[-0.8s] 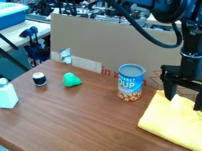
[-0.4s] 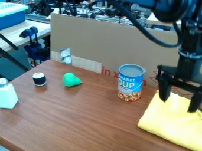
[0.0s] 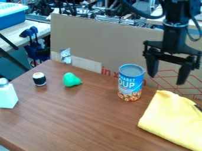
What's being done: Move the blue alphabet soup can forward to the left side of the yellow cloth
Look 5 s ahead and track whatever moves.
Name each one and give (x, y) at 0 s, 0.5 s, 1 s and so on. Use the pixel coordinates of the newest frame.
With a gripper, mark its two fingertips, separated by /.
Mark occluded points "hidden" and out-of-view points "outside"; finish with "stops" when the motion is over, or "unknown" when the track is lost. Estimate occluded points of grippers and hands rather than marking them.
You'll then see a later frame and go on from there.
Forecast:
blue alphabet soup can: (130, 83) (130, 83) (130, 83) (130, 83) (129, 84) (127, 86) (120, 93) (112, 104) (110, 111) (113, 111) (115, 112)
black robot gripper: (152, 78)/(180, 84) (131, 61)/(154, 66) (128, 64)/(148, 69) (125, 67)/(143, 71) (123, 71)/(140, 75) (121, 76)/(139, 80) (114, 84)/(134, 88) (108, 101)/(132, 108) (110, 110)/(136, 121) (112, 104)/(139, 113) (114, 100)/(141, 109)

